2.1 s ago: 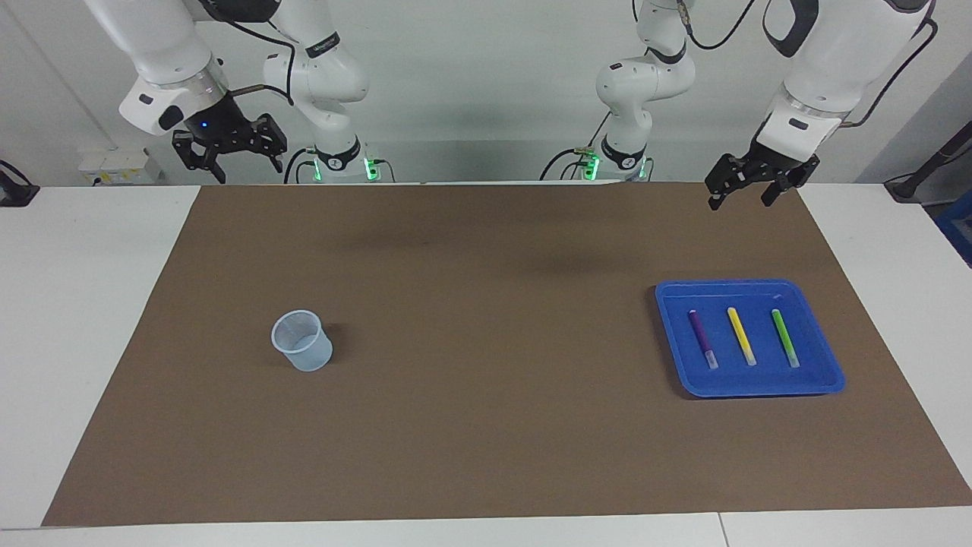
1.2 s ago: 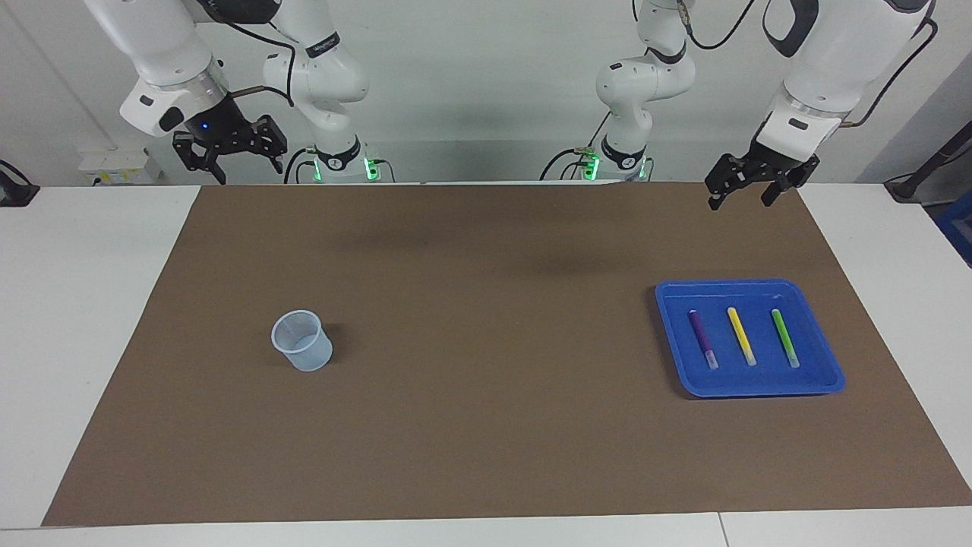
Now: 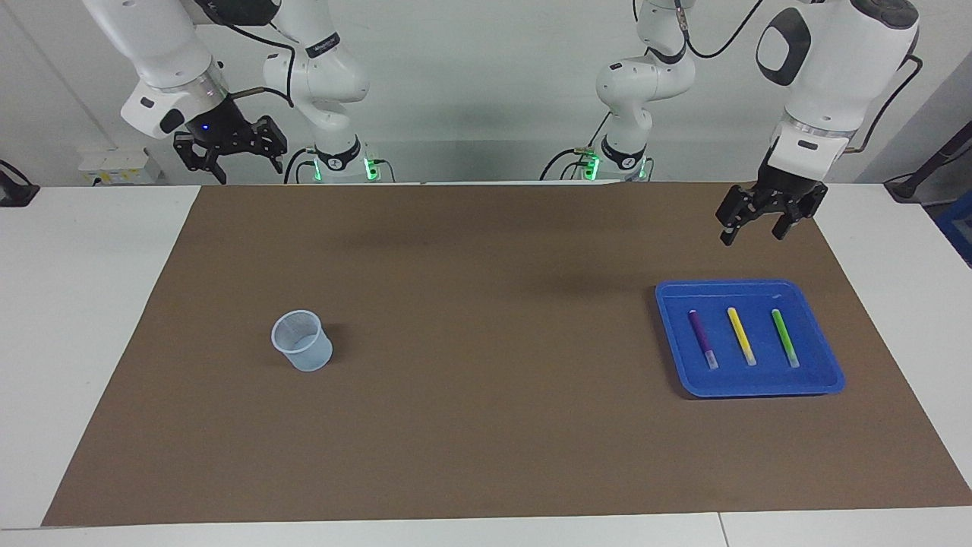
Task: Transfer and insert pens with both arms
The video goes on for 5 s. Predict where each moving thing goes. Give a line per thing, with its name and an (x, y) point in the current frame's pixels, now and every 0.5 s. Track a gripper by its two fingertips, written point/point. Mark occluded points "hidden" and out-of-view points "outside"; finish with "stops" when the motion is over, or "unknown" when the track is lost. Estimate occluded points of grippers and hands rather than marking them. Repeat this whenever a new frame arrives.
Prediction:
purple pen: (703, 339) (703, 339) (703, 339) (703, 339) (703, 339) (703, 339) (703, 339) (701, 340) (698, 339) (672, 335) (634, 325)
robot's left gripper: (729, 241)/(778, 235) (712, 268)/(757, 263) (700, 313)/(742, 308) (710, 327)/(749, 320) (692, 334)/(730, 328) (684, 336)/(718, 331) (686, 337)/(708, 334) (691, 337)/(698, 336) (704, 333)/(711, 331) (673, 333)/(679, 330) (620, 323)/(624, 319)
robot's right gripper: (226, 179)/(278, 170) (226, 179)/(278, 169) (223, 179)/(276, 169) (205, 176)/(257, 169) (204, 176)/(255, 169) (204, 177)/(256, 170) (204, 178)/(256, 170) (203, 178)/(255, 170) (201, 177)/(253, 170) (198, 177)/(249, 170) (211, 188)/(262, 177)

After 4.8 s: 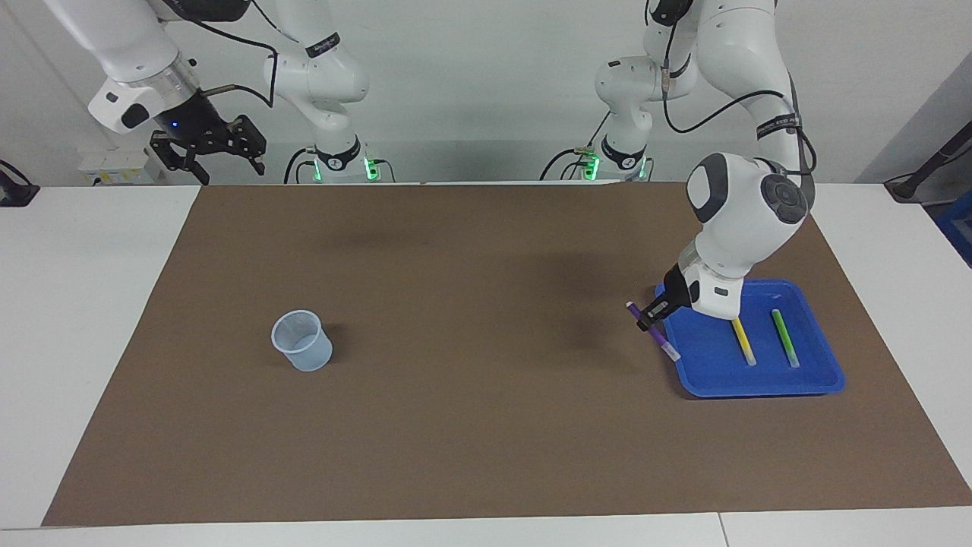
purple pen: (653, 331) (607, 316) (525, 297) (469, 281) (427, 270) (424, 276) (418, 276) (414, 275) (413, 277) (412, 282) (410, 284)
robot's left gripper: (644, 329)/(649, 325) (585, 312)/(588, 307) (515, 299)/(517, 293) (455, 281)/(456, 276) (413, 271)/(412, 266) (414, 279)/(413, 274) (409, 278)/(408, 273) (403, 276)/(402, 271) (403, 278)/(402, 273) (400, 285)/(399, 280) (399, 286)/(398, 281)
robot's right gripper: (207, 180)/(259, 171) (220, 195)/(270, 181) (263, 240)/(302, 220) (332, 273)/(365, 247) (366, 294)/(401, 269) (365, 287)/(397, 261) (370, 279)/(397, 257) (379, 280)/(401, 262) (381, 279)/(400, 264) (383, 278)/(398, 267) (386, 275)/(394, 270)

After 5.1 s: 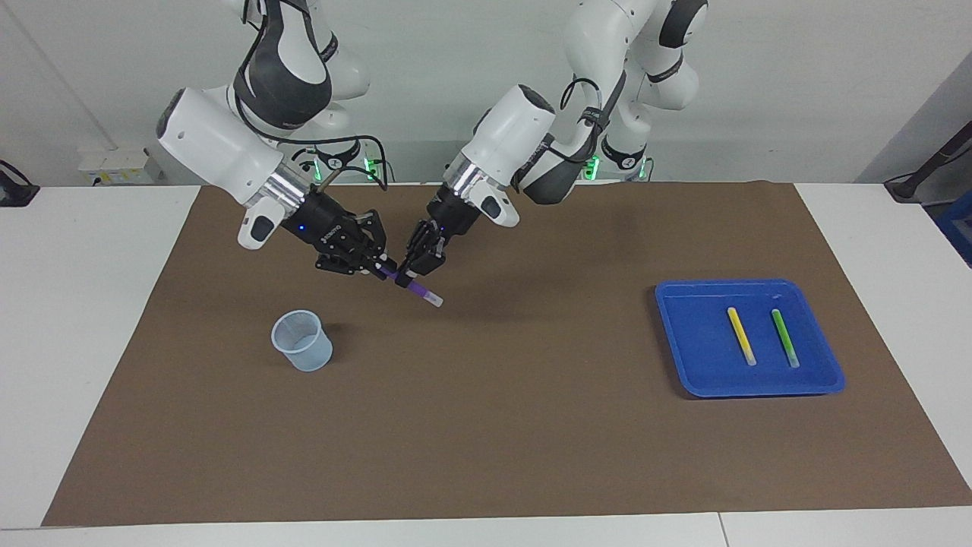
purple pen: (410, 284) (393, 287) (375, 290) (335, 294) (285, 308) (284, 324) (285, 336) (291, 344) stops
robot's left gripper: (399, 286)/(398, 281) (397, 285)/(396, 280) (401, 285)/(397, 265) (455, 311)/(441, 282) (467, 316)/(451, 287) (507, 326)/(501, 297) (564, 327)/(574, 299) (637, 312)/(670, 297) (664, 308)/(706, 297) (718, 319)/(763, 313) (738, 334)/(783, 331)
robot's right gripper: (386, 275)/(394, 270) (384, 274)/(392, 269) (352, 278)/(360, 273) (291, 282)/(301, 278) (267, 295)/(277, 292) (265, 311)/(275, 308) (270, 335)/(279, 332) (254, 337)/(286, 329) (222, 296)/(276, 286) (206, 242)/(262, 233) (210, 239)/(265, 230)

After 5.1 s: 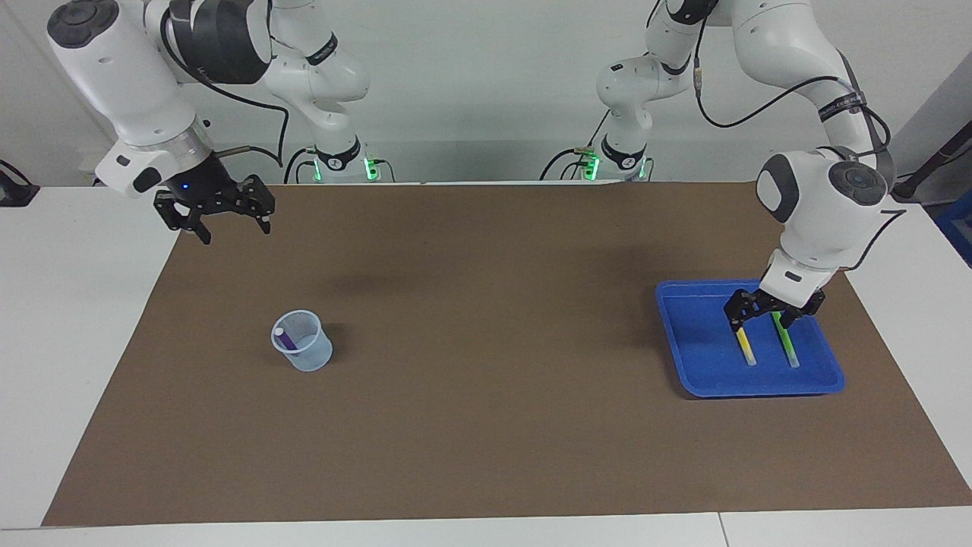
yellow pen: (741, 336) (741, 336) (741, 336) (741, 336) (741, 336) (738, 337) (744, 334) (740, 334) (678, 326) (606, 310) (534, 295)
robot's left gripper: (737, 337)/(782, 334) (731, 347)/(774, 344) (731, 345)/(769, 342) (730, 345)/(761, 343) (731, 345)/(756, 343) (737, 346)/(745, 346) (746, 343)/(754, 342) (733, 346)/(740, 344) (688, 338)/(693, 334) (611, 322)/(615, 316) (541, 306)/(543, 300)
robot's right gripper: (210, 239)/(265, 230) (212, 238)/(267, 229) (212, 238)/(268, 228) (212, 238)/(267, 229) (212, 238)/(267, 229) (213, 238)/(268, 229) (213, 238)/(268, 229) (213, 238)/(268, 229) (213, 238)/(268, 229) (214, 238)/(268, 229) (238, 241)/(284, 225)

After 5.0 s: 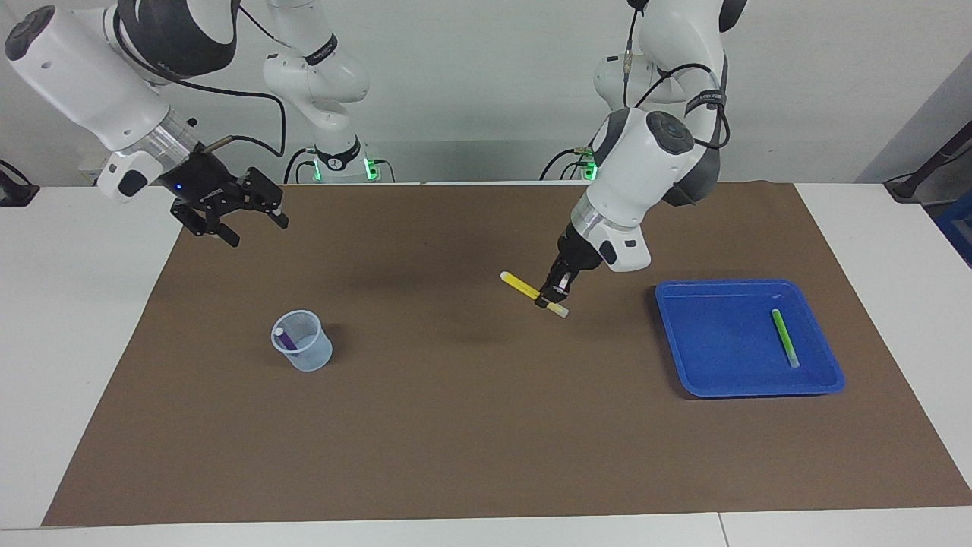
yellow pen: (535, 295) (472, 281) (438, 271) (421, 270) (420, 273) (419, 274) (419, 275) (417, 274) (415, 272) (388, 279) (313, 292)
robot's left gripper: (542, 306)/(544, 300) (477, 290)/(476, 283) (434, 278)/(433, 271) (429, 281)/(428, 275) (429, 284)/(427, 279) (427, 284)/(425, 279) (427, 286)/(425, 280) (427, 286)/(425, 281) (422, 283)/(419, 277) (451, 291)/(447, 279) (517, 302)/(518, 290)
robot's right gripper: (238, 241)/(284, 225) (322, 260)/(362, 235) (362, 276)/(401, 250) (375, 278)/(405, 260) (383, 277)/(405, 263) (395, 276)/(417, 263) (396, 275)/(410, 266) (399, 273)/(408, 268) (388, 269)/(397, 263) (356, 275)/(365, 271) (297, 285)/(307, 282)

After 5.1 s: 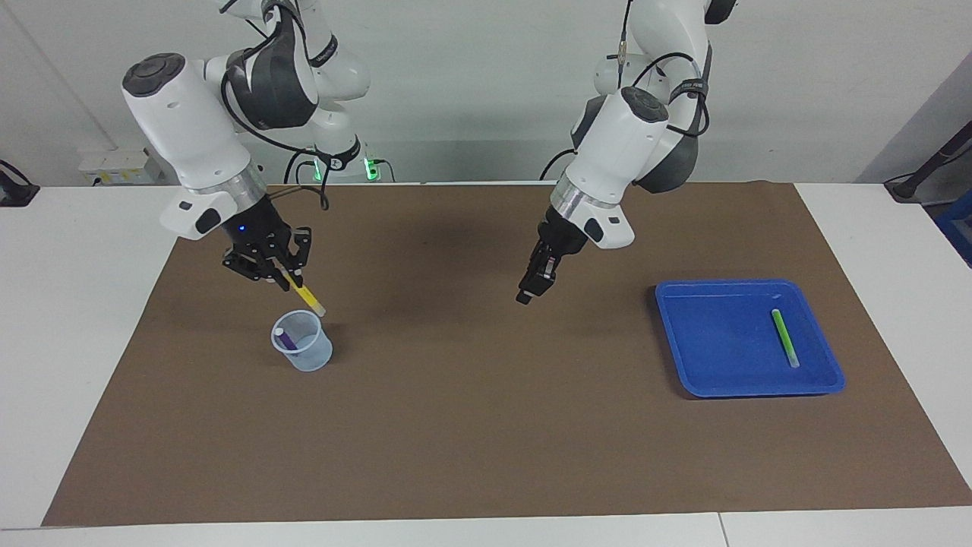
yellow pen: (304, 293) (297, 306) (292, 319) (292, 334) (290, 338) (294, 338) (299, 345) stops
robot's left gripper: (521, 303)/(523, 291) (584, 315)/(593, 301) (638, 320)/(655, 296) (672, 313)/(701, 295) (732, 308)/(770, 298) (758, 311)/(805, 308) (775, 339)/(823, 341) (770, 351)/(816, 353) (762, 350)/(805, 351) (767, 353)/(795, 354) (778, 353)/(786, 354)
robot's right gripper: (290, 287)/(301, 284) (278, 304)/(289, 301) (268, 312)/(279, 310) (270, 325)/(288, 321) (225, 302)/(279, 292) (199, 264)/(256, 255) (193, 246)/(250, 237) stops

